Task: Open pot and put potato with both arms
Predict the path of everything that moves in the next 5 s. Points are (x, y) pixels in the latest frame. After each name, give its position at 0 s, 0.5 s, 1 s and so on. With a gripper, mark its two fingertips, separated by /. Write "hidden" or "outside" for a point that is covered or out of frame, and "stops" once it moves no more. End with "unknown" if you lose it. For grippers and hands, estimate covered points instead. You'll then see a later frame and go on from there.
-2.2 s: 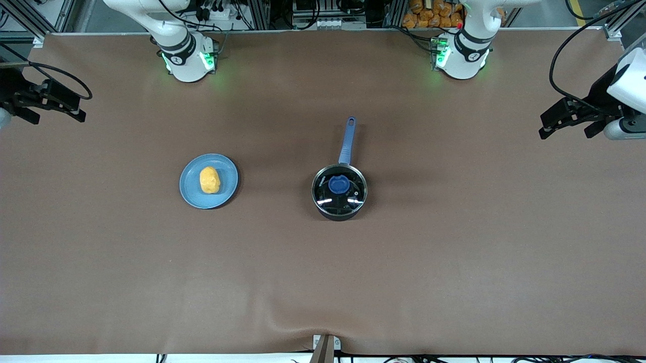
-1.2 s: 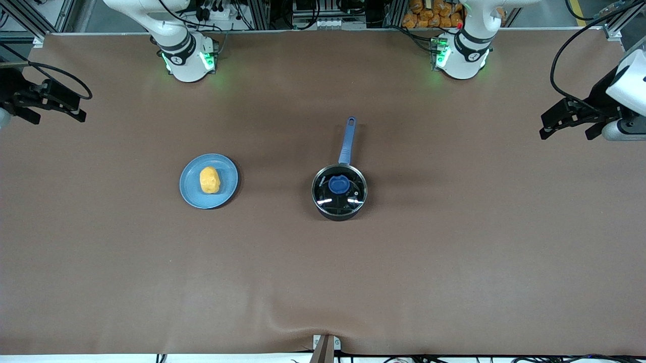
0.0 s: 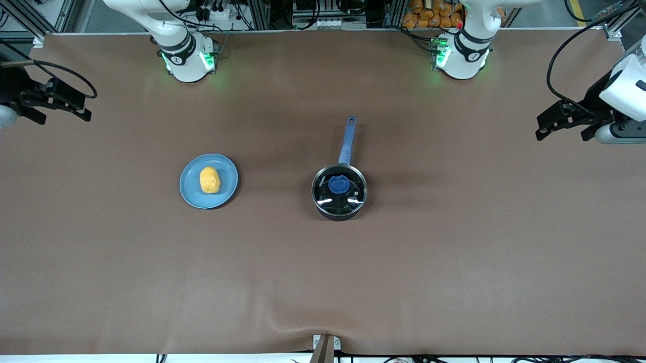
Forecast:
glass lid with blue knob: (339, 190) (339, 190) (339, 190) (339, 190) (339, 190) (339, 190) (339, 190) (339, 190) (349, 192) (361, 194) (379, 197)
robot's left gripper: (539, 137)/(581, 137) (526, 138)/(567, 137) (436, 147)/(473, 143) (369, 165)/(402, 158) (339, 180)/(370, 172) (328, 187)/(356, 179) (324, 192)/(352, 184) (322, 191)/(350, 184) (326, 191)/(346, 186) (330, 194)/(349, 188) (372, 199)/(394, 191)
robot's right gripper: (47, 120)/(89, 117) (66, 120)/(108, 114) (67, 120)/(109, 114) (66, 120)/(108, 114) (66, 120)/(108, 114) (65, 120)/(107, 114) (64, 120)/(106, 114) (64, 120)/(106, 114) (64, 120)/(106, 114) (66, 123)/(108, 117) (96, 154)/(132, 149)

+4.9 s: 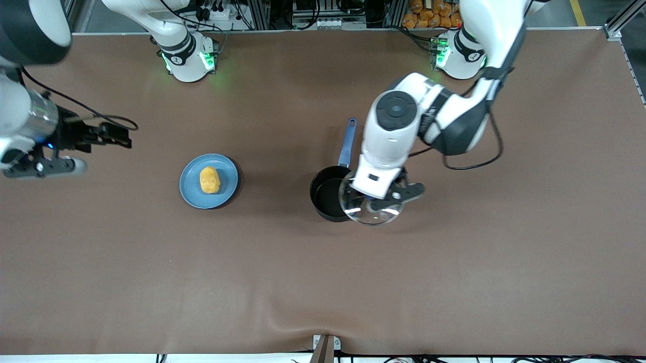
glass lid with blue knob: (370, 197) (434, 200) (438, 205) (440, 211) (442, 215) stops
yellow potato: (209, 180) (209, 180) (210, 181) (212, 181) (211, 181) (205, 180) (252, 181) (329, 185) (340, 187) stops
robot's left gripper: (363, 197)/(385, 190) (428, 201)/(450, 195) (443, 209)/(463, 204) (438, 214)/(457, 210) (435, 216)/(454, 212) (434, 216)/(453, 213) (435, 217)/(455, 214) (447, 215)/(476, 209) (474, 181)/(508, 173) (511, 153)/(551, 146) (525, 142)/(568, 139)
robot's right gripper: (92, 149)/(129, 145) (127, 180)/(160, 176) (169, 185)/(197, 180) (193, 182)/(219, 178) (200, 183)/(219, 179) (191, 181)/(208, 177) (235, 180)/(254, 178) (320, 186)/(339, 184) (330, 188)/(348, 185) stops

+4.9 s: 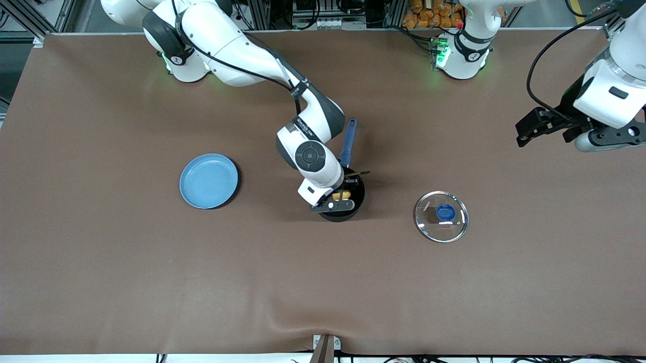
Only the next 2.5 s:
robot's left gripper: (520, 144)/(563, 139) (539, 143)/(583, 141) (539, 134)/(583, 133) (534, 130)/(577, 129) (531, 133)/(573, 131) (524, 139)/(564, 138)
robot's right gripper: (333, 192)/(349, 190) (327, 193)/(351, 190) (325, 195)/(353, 192) (277, 198)/(310, 198) (158, 183)/(194, 188) (54, 157)/(100, 156)

